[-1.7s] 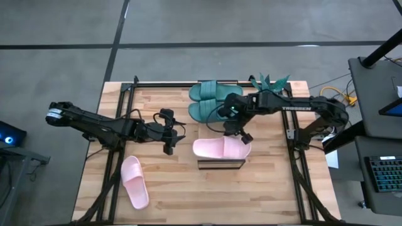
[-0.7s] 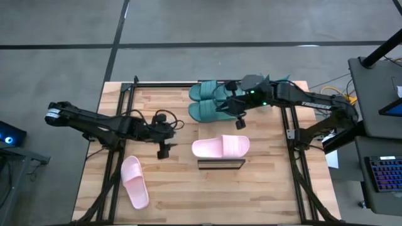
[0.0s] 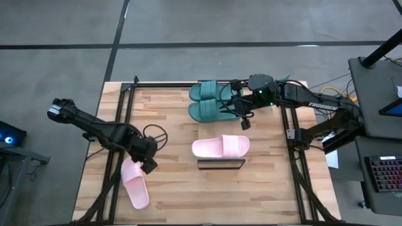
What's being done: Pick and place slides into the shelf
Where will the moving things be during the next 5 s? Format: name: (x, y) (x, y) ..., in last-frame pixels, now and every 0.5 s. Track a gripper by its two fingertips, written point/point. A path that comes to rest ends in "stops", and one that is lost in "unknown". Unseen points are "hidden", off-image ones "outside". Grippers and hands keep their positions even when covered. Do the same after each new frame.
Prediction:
pink slide sandal: (134, 182) (135, 182) (135, 182) (136, 181) (140, 176) (156, 165) (162, 162) (163, 163) (164, 162) (165, 161) (176, 141)
robot's left gripper: (145, 162)/(150, 169) (139, 176)/(145, 184) (130, 177)/(135, 186) (127, 169)/(132, 177) (138, 166)/(139, 167) (159, 150)/(159, 150) (165, 152)/(165, 152) (168, 152)/(168, 152) (170, 152)/(170, 152) (171, 152)/(171, 152) (168, 143)/(170, 152)
robot's right gripper: (220, 111)/(220, 109) (220, 111)/(219, 109) (219, 111)/(219, 109) (219, 111)/(219, 109) (219, 111)/(219, 109) (221, 118)/(220, 116) (214, 144)/(212, 141) (200, 151)/(194, 144) (189, 153)/(184, 147) (188, 151)/(187, 151) (194, 134)/(194, 134)

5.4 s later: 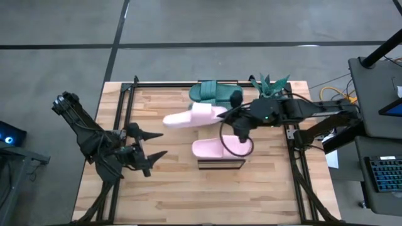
pink slide sandal: (196, 116) (214, 116) (219, 121) (220, 124) (223, 125) stops
robot's left gripper: (164, 135)/(167, 150) (161, 130)/(166, 145) (160, 128)/(166, 143) (161, 129)/(166, 143) (161, 129)/(166, 144) (161, 130)/(167, 144) (173, 136)/(174, 152) (178, 131)/(179, 146) (183, 133)/(182, 148) stops
robot's right gripper: (218, 117)/(217, 116) (233, 120)/(233, 119) (241, 124)/(240, 123) (241, 129)/(240, 128) (244, 132)/(244, 131) (244, 133)/(242, 128) (243, 131)/(242, 122) (242, 130)/(240, 121) (235, 133)/(233, 126) (240, 133)/(238, 128) (243, 135)/(242, 130)

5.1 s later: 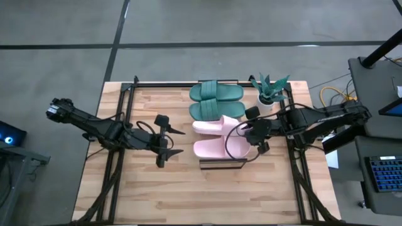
robot's left gripper: (185, 134)/(183, 149) (185, 134)/(183, 149) (185, 134)/(183, 149) (185, 134)/(183, 149) (185, 134)/(183, 149) (185, 134)/(183, 149) (186, 138)/(183, 154) (197, 139)/(193, 154) (203, 135)/(199, 150) stops
robot's right gripper: (243, 134)/(242, 129) (243, 129)/(243, 128) (243, 125)/(243, 124) (244, 129)/(244, 129) (245, 130)/(245, 130) (245, 134)/(245, 133) (245, 135)/(243, 129) (244, 132)/(243, 125) (244, 131)/(243, 123) stops

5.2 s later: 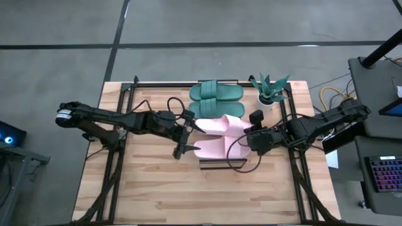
robot's left gripper: (205, 133)/(200, 147) (208, 134)/(202, 148) (209, 135)/(203, 149) (206, 133)/(200, 147) (203, 131)/(197, 146) (202, 132)/(196, 146) (201, 133)/(195, 147) (201, 132)/(195, 146) (199, 129)/(194, 142) (199, 125)/(195, 137) (200, 125)/(198, 133)
robot's right gripper: (244, 130)/(244, 130) (241, 129)/(241, 128) (241, 133)/(241, 132) (242, 134)/(242, 134) (243, 137)/(243, 137) (237, 135)/(237, 135) (231, 127)/(231, 127) (233, 122)/(233, 121) (234, 123)/(233, 119) stops

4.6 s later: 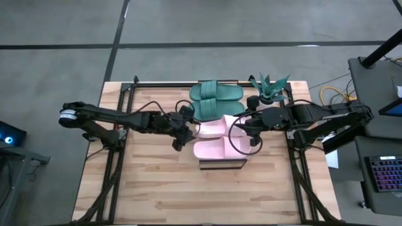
robot's left gripper: (200, 124)/(196, 136) (200, 126)/(198, 132) (199, 127)/(199, 129) (200, 127)/(199, 129) (199, 125)/(198, 126) (199, 127)/(198, 129) (200, 124)/(197, 130) (199, 118)/(197, 130) (191, 114)/(191, 130) stops
robot's right gripper: (234, 124)/(233, 117) (234, 123)/(234, 117) (234, 123)/(234, 117) (234, 123)/(234, 117) (234, 123)/(234, 117) (234, 123)/(234, 117) (234, 123)/(234, 117) (239, 119)/(239, 113) (243, 122)/(243, 117) (245, 128)/(245, 128) (243, 133)/(243, 133)

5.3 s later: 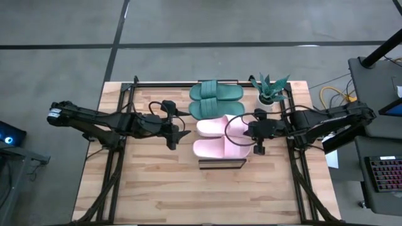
robot's left gripper: (190, 115)/(190, 130) (190, 115)/(190, 130) (190, 115)/(190, 130) (190, 115)/(190, 130) (190, 115)/(190, 130) (186, 117)/(187, 133) (175, 128)/(176, 135) (168, 125)/(168, 126) (162, 128)/(162, 128) (158, 133)/(158, 133) (159, 133)/(159, 133)
robot's right gripper: (244, 134)/(244, 134) (245, 137)/(245, 137) (231, 133)/(231, 133) (226, 128)/(226, 128) (222, 128)/(222, 128) (235, 112)/(235, 112) (240, 118)/(240, 118) (241, 118)/(241, 118) (242, 119)/(242, 119) (242, 119)/(242, 119) (253, 125)/(253, 125)

